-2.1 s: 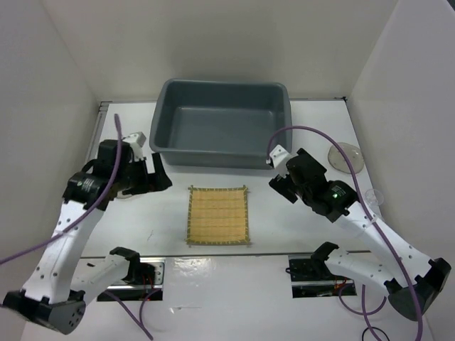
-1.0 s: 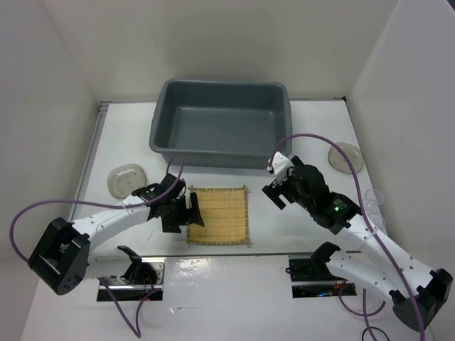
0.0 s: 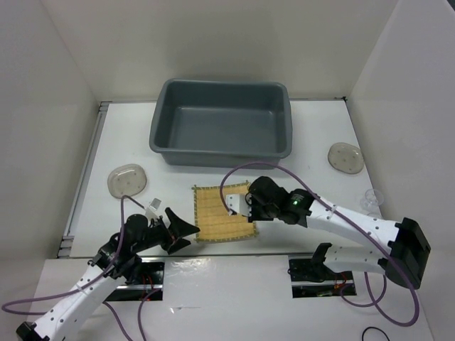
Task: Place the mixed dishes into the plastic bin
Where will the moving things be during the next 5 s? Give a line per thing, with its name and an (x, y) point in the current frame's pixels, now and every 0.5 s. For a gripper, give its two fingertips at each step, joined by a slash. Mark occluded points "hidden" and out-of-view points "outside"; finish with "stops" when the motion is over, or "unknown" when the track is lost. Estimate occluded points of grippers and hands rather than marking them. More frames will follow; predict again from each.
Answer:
yellow bamboo mat: (224, 212) (224, 212) (224, 212) (225, 213) (230, 210) (233, 207) (236, 203) (233, 168) (236, 103) (244, 121) (249, 130)
robot's left gripper: (190, 241)/(199, 229) (189, 248)/(199, 233) (185, 252)/(200, 235) (200, 232)/(218, 219) (206, 226)/(222, 214) (212, 221)/(222, 214) (220, 219)/(221, 219) (218, 193)/(219, 192) (220, 111)/(221, 111) (232, 135)/(232, 135) (230, 143)/(240, 136)
robot's right gripper: (255, 209)/(255, 209) (248, 219)/(248, 219) (249, 222)/(249, 222) (247, 222)/(247, 222) (248, 222)/(248, 222) (250, 222)/(250, 222) (251, 221)/(251, 221) (276, 181)/(288, 167) (287, 188)/(311, 174) stops

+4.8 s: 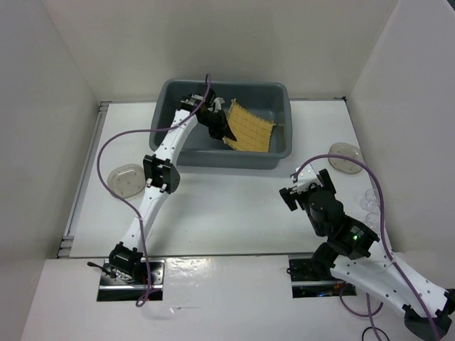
smoky glass plate: (346, 158) (346, 158) hidden hidden hidden hidden hidden hidden hidden hidden (355, 105)
robot's left gripper: (234, 141)/(235, 141) (218, 146)/(235, 135) (189, 108)/(211, 99) (173, 138)/(197, 130) (168, 169)/(191, 160) (171, 174)/(194, 163) (171, 184)/(192, 169) (173, 184)/(193, 169) (172, 191)/(191, 175) (173, 189)/(192, 175) (177, 187)/(194, 173)
robot's right gripper: (290, 187)/(315, 175) (290, 187)/(315, 175) (324, 153)/(354, 148) (331, 168)/(354, 157) (318, 161)/(335, 155) (307, 154)/(322, 152) (318, 152)/(333, 151) (327, 146)/(336, 146) (330, 150)/(332, 150) (331, 154)/(331, 154) (337, 100)/(337, 100)

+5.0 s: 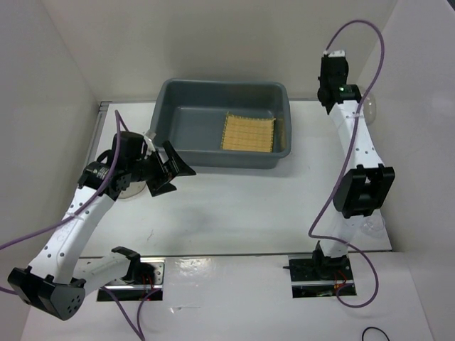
smoky glass plate: (355, 105) hidden hidden (252, 132) (250, 132) stops
smoky glass plate: (127, 181) (127, 181) (127, 181) (127, 181) (127, 181) (127, 181) (127, 181) (127, 181) (127, 181) (127, 174) (126, 104)
robot's left gripper: (177, 187)/(194, 173) (173, 190)/(190, 176) (166, 204)/(182, 188) (162, 208)/(179, 191) (162, 209)/(178, 192) (164, 205)/(181, 188) (133, 187)/(149, 165) (102, 200)/(113, 177) (109, 201)/(120, 185) (113, 191)/(115, 188) (98, 146)/(98, 146)
robot's right gripper: (337, 100)/(337, 100) (258, 109)/(258, 109) (259, 139)/(259, 139) (251, 143)/(251, 143) (247, 140)/(247, 139) (250, 142)/(251, 126) (265, 128)/(286, 110) (286, 178)/(309, 165) (287, 180)/(310, 167) stops

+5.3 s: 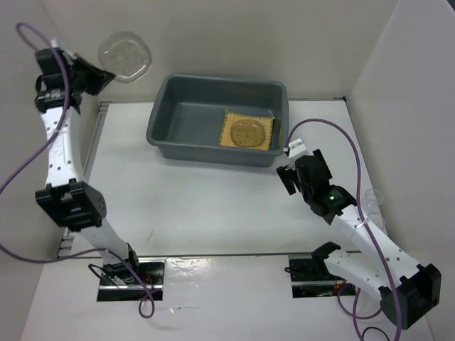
smoky glass plate: (124, 57) (225, 106) (247, 122) (247, 127) (247, 131) (247, 132) (247, 135) stops
grey plastic bin: (218, 119) (218, 119) (218, 119) (218, 119) (218, 119) (218, 119) (218, 124) (218, 131) stops
robot's left gripper: (115, 76)/(115, 76) (222, 112)/(222, 112) (231, 127)/(231, 127) (230, 133)/(235, 130) (207, 126)/(223, 116) (204, 139)/(223, 130) (202, 146)/(213, 142) (199, 167)/(207, 162) (194, 110)/(213, 102) (172, 141)/(193, 134) (174, 151)/(194, 145)
robot's right gripper: (293, 178)/(316, 167) (302, 174)/(327, 166) (303, 173)/(328, 166) (303, 173)/(329, 166) (303, 173)/(329, 166) (303, 173)/(329, 166) (304, 173)/(329, 166) (304, 173)/(330, 166) (325, 172)/(351, 168) (343, 191)/(367, 185) (348, 198)/(370, 194)

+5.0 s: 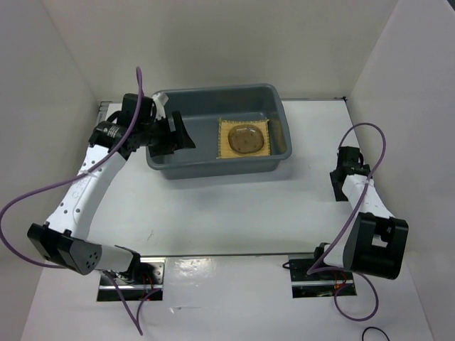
robot's left gripper: (174, 151)/(194, 145) (170, 152)/(190, 146) (167, 152)/(188, 145) (151, 156)/(172, 147) (149, 171)/(169, 161) (152, 176)/(171, 164) (151, 181)/(171, 169) (152, 181)/(171, 168) (152, 181)/(171, 168) (148, 190)/(168, 177) (149, 191)/(170, 179)
robot's right gripper: (348, 199)/(370, 195) (352, 202)/(369, 199) (364, 162)/(364, 162) (271, 88)/(271, 88) (204, 127)/(204, 127) (198, 145)/(198, 145) (200, 149)/(200, 149) (200, 154)/(203, 145) (199, 123)/(207, 108) (293, 130)/(313, 118) (336, 204)/(356, 195)

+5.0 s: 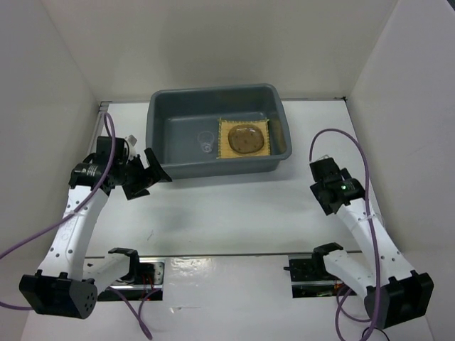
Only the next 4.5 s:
robot's left gripper: (149, 192)/(170, 179) (150, 194)/(171, 182) (150, 198)/(171, 186) (150, 194)/(172, 182) (152, 194)/(173, 183) (155, 199)/(175, 188) (157, 202)/(176, 190) (154, 199)/(174, 188) (147, 201)/(168, 190) (144, 202)/(166, 190)
robot's right gripper: (337, 206)/(357, 197) (350, 225)/(370, 217) (349, 223)/(369, 217) (356, 226)/(377, 222) (353, 233)/(374, 229) (352, 233)/(366, 228) (365, 211)/(365, 211) (287, 111)/(287, 111) (215, 136)/(215, 136) (207, 155)/(207, 155)

